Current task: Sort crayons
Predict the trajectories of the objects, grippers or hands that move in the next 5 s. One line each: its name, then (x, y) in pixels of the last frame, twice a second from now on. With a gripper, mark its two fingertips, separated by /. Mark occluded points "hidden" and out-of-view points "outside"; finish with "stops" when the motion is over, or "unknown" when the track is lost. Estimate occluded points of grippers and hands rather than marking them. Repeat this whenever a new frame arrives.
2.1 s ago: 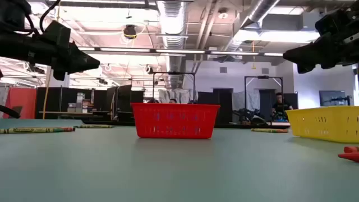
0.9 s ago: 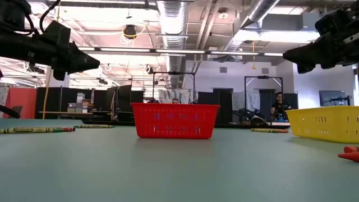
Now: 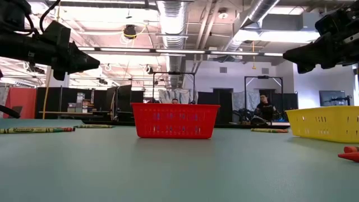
robot's left gripper: (98, 66)/(99, 64) (98, 66)/(99, 64) (98, 66)/(99, 64) (103, 79)/(104, 78) (105, 90)/(107, 89) (107, 81)/(109, 81) (106, 79)/(108, 79) (106, 80)/(108, 79) (104, 83)/(107, 83) stops
robot's right gripper: (286, 55)/(283, 57) (286, 55)/(283, 57) (278, 45)/(277, 46) (262, 56)/(262, 57) (251, 83)/(253, 83) (260, 108)/(266, 107) (267, 125)/(272, 124) (270, 126)/(273, 125) (271, 125)/(272, 125) (274, 134)/(275, 133) (274, 133)/(275, 133)

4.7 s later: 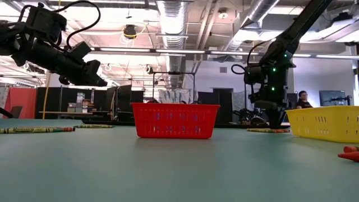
orange crayon: (275, 130) (275, 130) (268, 109) (296, 91) (329, 100) hidden hidden hidden hidden hidden hidden
red-orange crayon: (352, 157) (352, 157) (352, 157) (352, 157) (352, 157) (352, 157) (352, 157) (352, 157) (352, 157) (352, 156) (351, 147)
robot's left gripper: (104, 84)/(107, 84) (105, 84)/(107, 84) (105, 84)/(107, 84) (106, 83)/(108, 83) (111, 78)/(113, 78) (111, 79)/(113, 77) (111, 80)/(113, 79) (111, 80)/(113, 79) (112, 81)/(114, 79) (111, 84)/(112, 83) (111, 84)/(112, 83)
robot's right gripper: (273, 133)/(275, 133) (274, 133)/(274, 133) (262, 107)/(262, 107) (294, 89)/(294, 89) (334, 98)/(336, 98) (328, 95)/(334, 95) (303, 67)/(303, 73) outside/(351, 93) outside/(356, 131) outside outside

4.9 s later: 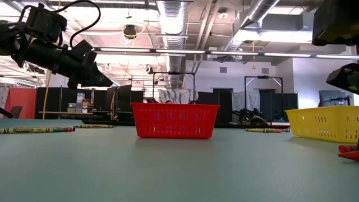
red-orange crayon: (352, 155) (345, 113) (337, 70) (339, 93) (340, 99) hidden hidden hidden hidden hidden hidden
orange crayon: (351, 149) (347, 146) (342, 144) (339, 143) stops
green crayon: (98, 126) (98, 126) (98, 126) (98, 126) (98, 126) (98, 126) (98, 126) (98, 126) (102, 120) (108, 112) (149, 77)
robot's left gripper: (111, 84)/(112, 83) (111, 84)/(112, 83) (110, 88)/(111, 87) (110, 88)/(111, 87) (109, 88)/(111, 87) (102, 96)/(104, 94) (99, 98)/(101, 98) (110, 127)/(111, 127) (109, 128)/(109, 129) (127, 105)/(127, 105) (169, 64)/(169, 64)
robot's right gripper: outside (288, 43)/(288, 43) (316, 74)/(316, 74) (325, 96)/(325, 96) (324, 99)/(328, 97) (280, 59)/(281, 60) (248, 32)/(245, 36) (245, 33)/(242, 38) (247, 37)/(244, 41) (247, 37)/(244, 42) (239, 44)/(238, 47)

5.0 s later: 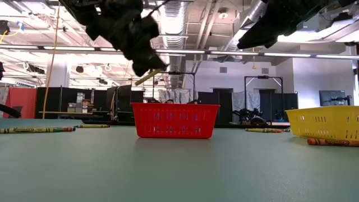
grey-blue crayon: (56, 129) (56, 129) (56, 129) (56, 129) (56, 129) (56, 129) (56, 129) (56, 129) (64, 127) (107, 106) (149, 96)
robot's left gripper: (169, 64)/(169, 64) (185, 76)/(185, 75) (184, 90)/(183, 88) (151, 72)/(150, 71) (98, 70)/(98, 68) (76, 111)/(75, 111) (69, 125)/(68, 126) (73, 129)/(71, 130) (74, 132)/(74, 132) (129, 99)/(129, 99) (172, 74)/(172, 74)
robot's right gripper: (239, 44)/(238, 47) (224, 65)/(224, 67) (225, 70)/(225, 72) (227, 72)/(226, 74) (227, 73)/(226, 75) (223, 69)/(223, 71) (225, 68)/(224, 70) (224, 69)/(224, 71) (225, 69)/(224, 71) (227, 70)/(226, 72) (227, 72)/(226, 73)

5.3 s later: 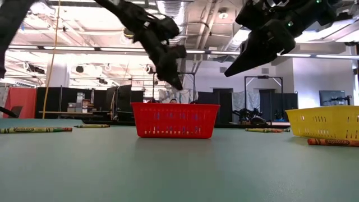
red crayon: hidden hidden hidden hidden hidden hidden (94, 125) (95, 125) (95, 125) (105, 118) (141, 86)
robot's left gripper: (181, 91)/(182, 91) (182, 105)/(183, 105) (149, 79)/(150, 77) (103, 103)/(104, 102) (93, 120)/(95, 120) (98, 125)/(100, 126) (105, 119)/(106, 119) (106, 122)/(107, 123) (104, 130)/(105, 131) (117, 120)/(117, 120) (158, 84)/(158, 83)
robot's right gripper: (227, 75)/(226, 76) (226, 80)/(225, 80) (224, 82)/(224, 82) stops

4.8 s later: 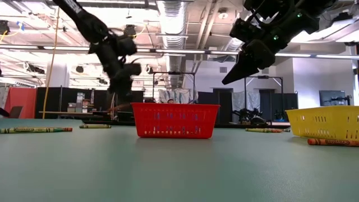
red crayon: (118, 107) (175, 54) (178, 48) (181, 41) (193, 40) (243, 57) (292, 75) (332, 93) hidden hidden hidden
robot's left gripper: (136, 102)/(136, 102) (188, 34)/(187, 33) (189, 21)/(189, 20) (186, 12)/(186, 12) (186, 17)/(186, 17) (183, 26)/(180, 22) (158, 64)/(156, 58) stops
robot's right gripper: (223, 83)/(223, 83) (210, 69)/(210, 70) (196, 37)/(196, 40) (187, 26)/(188, 32) (175, 29)/(177, 32) (181, 38)/(181, 38) (262, 69)/(262, 69) (329, 99)/(329, 99) (329, 110)/(332, 109) (300, 84)/(302, 85) (258, 101)/(262, 101)

